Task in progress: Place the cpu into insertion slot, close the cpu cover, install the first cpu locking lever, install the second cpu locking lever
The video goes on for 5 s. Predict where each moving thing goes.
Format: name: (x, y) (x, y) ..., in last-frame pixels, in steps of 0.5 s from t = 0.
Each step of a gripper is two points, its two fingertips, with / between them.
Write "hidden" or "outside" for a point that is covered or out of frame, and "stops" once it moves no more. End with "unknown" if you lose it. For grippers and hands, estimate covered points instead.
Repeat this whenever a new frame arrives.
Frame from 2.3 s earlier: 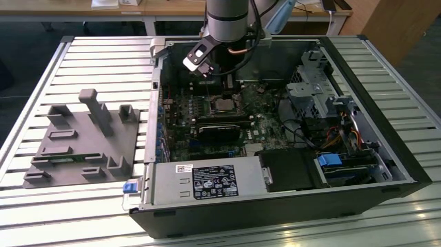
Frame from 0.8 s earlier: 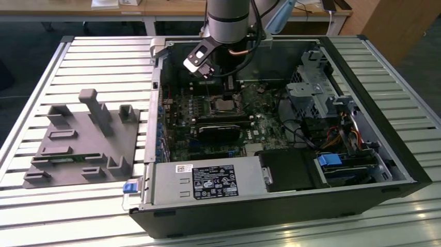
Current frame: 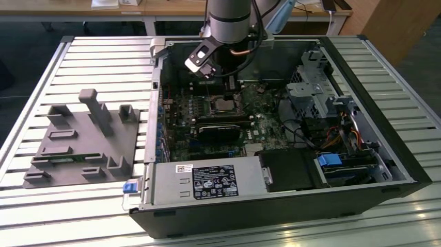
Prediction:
gripper: (228, 103)/(228, 103) (229, 103)/(228, 103) (229, 103)/(228, 103) (229, 102)/(229, 102) (229, 100)/(229, 100) (229, 97)/(229, 97) (230, 95)/(230, 94) (230, 95)/(230, 95) (231, 96)/(231, 96) (233, 95)/(233, 95) (234, 94)/(234, 93)

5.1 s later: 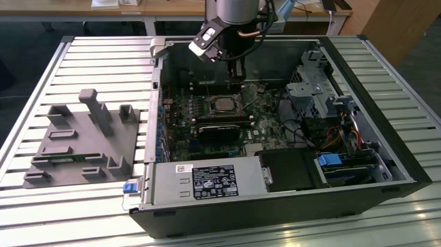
gripper: (234, 93)/(234, 93) (234, 93)/(234, 93) (235, 93)/(235, 93) (235, 93)/(235, 93) (236, 93)/(236, 93) (236, 93)/(236, 93) (237, 93)/(237, 93) (237, 93)/(237, 93) (238, 93)/(238, 93) (242, 93)/(242, 93) (246, 93)/(246, 92)

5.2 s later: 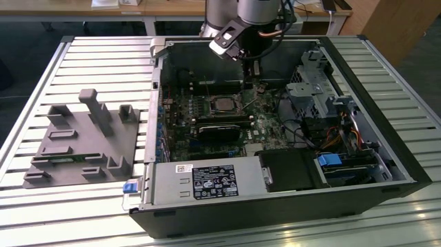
gripper: (247, 92)/(247, 92) (251, 92)/(251, 92) (252, 91)/(252, 91) (254, 91)/(254, 91) (254, 91)/(254, 91) (254, 91)/(254, 91) (255, 91)/(255, 91) (257, 91)/(257, 91) (258, 91)/(258, 91) stops

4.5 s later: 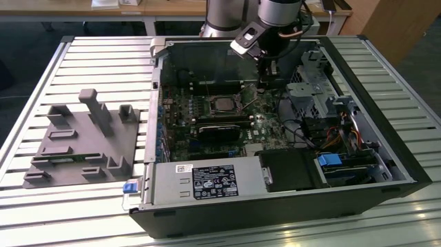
gripper: (260, 91)/(260, 91) (261, 92)/(261, 91) (263, 92)/(263, 92) (263, 92)/(263, 92) (262, 93)/(262, 93) (261, 94)/(261, 94) (258, 94)/(258, 94) (256, 94)/(256, 94) (255, 94)/(255, 94) stops

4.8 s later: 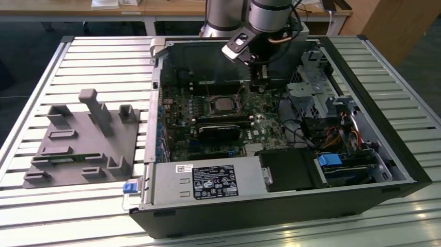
metal cpu locking lever: (245, 101) (243, 100) (242, 100) (240, 99) (239, 99) (237, 99) (236, 99) (234, 99) (233, 99) stops
gripper: (253, 94)/(253, 94) (250, 95)/(250, 94) (247, 95)/(247, 95) (245, 95)/(245, 95) (243, 95)/(243, 95) (241, 96)/(241, 96) (239, 98)/(239, 98) (236, 98)/(236, 98) (233, 98)/(233, 98) (231, 98)/(231, 98) (228, 98)/(228, 98)

